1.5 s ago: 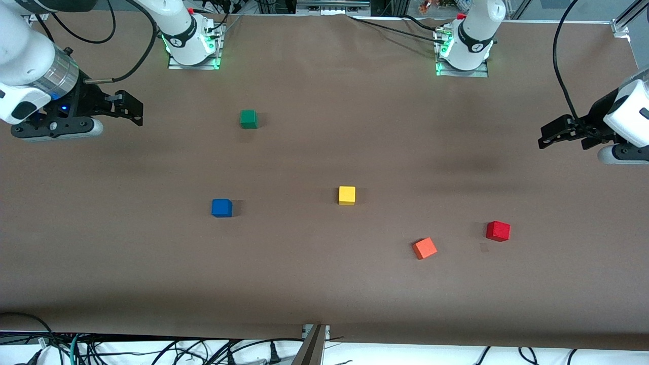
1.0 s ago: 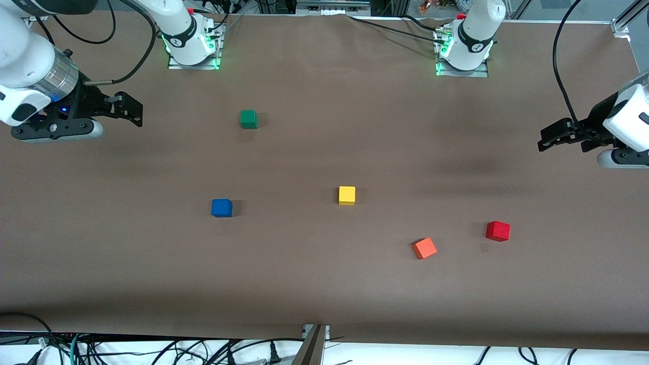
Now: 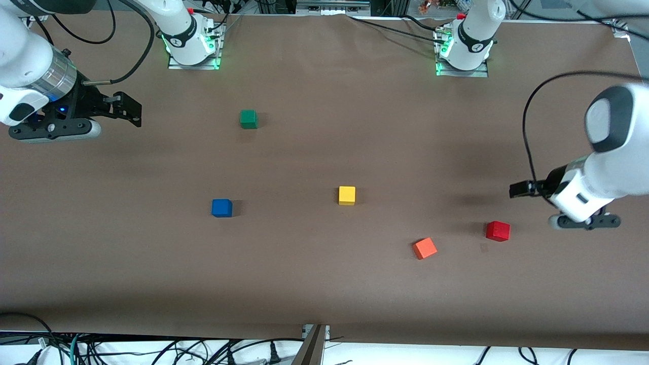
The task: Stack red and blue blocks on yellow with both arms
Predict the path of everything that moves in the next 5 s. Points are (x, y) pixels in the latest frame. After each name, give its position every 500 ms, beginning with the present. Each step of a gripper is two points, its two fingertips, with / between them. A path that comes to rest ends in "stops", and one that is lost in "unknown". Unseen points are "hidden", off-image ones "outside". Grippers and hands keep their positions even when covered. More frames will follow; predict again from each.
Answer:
red block: (498, 231) (498, 231) (498, 231) (496, 231) (488, 235) (446, 223) (379, 198) (350, 189) stops
robot's left gripper: (512, 193)/(546, 192) (491, 219)/(521, 220) (481, 221)/(508, 227) (484, 223)/(511, 231) (487, 228)/(503, 232) (439, 218)/(456, 221) (347, 181)/(364, 182) (342, 187)/(358, 187) stops
robot's right gripper: (97, 127)/(138, 124) (97, 127)/(138, 124) (97, 127)/(138, 124) (97, 127)/(138, 124) (97, 127)/(138, 124) (97, 128)/(138, 124) (102, 142)/(142, 139) (109, 152)/(148, 149) (123, 174)/(158, 166) (135, 187)/(167, 182) (184, 202)/(212, 202)

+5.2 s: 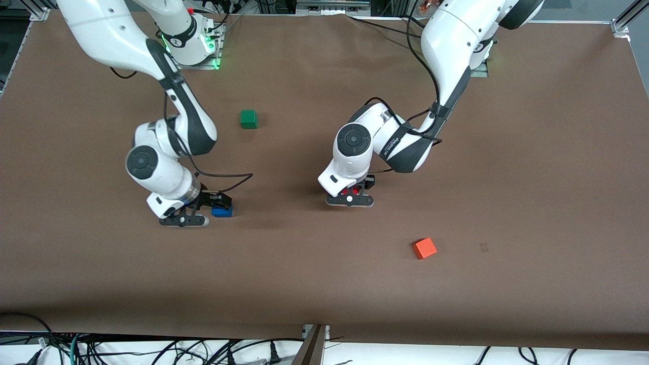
blue block: (222, 208) (220, 208) (220, 205) (275, 185) (326, 171) (345, 175) (350, 178) stops
robot's left gripper: (339, 188)/(356, 188) (336, 189)/(362, 190) (394, 213)/(429, 209) (495, 222)/(534, 217) (522, 187)/(563, 187) (515, 149)/(557, 150) (512, 139)/(553, 138) (512, 140)/(552, 139) (518, 143)/(558, 142) stops
robot's right gripper: (198, 208)/(225, 208) (208, 211)/(229, 212) (212, 210)/(227, 210) (265, 184)/(284, 184) (311, 183)/(329, 182) (332, 183)/(350, 182) (340, 186)/(357, 185) (342, 187)/(358, 186) (342, 188)/(359, 186) (341, 189)/(361, 187) (334, 190)/(364, 187)

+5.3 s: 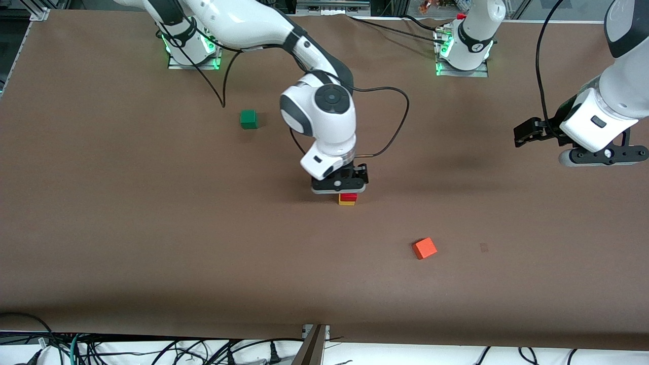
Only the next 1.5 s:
robot's right gripper: (324, 190)/(355, 190) (283, 177)/(318, 181) (211, 168)/(249, 168) (129, 123)/(169, 121)

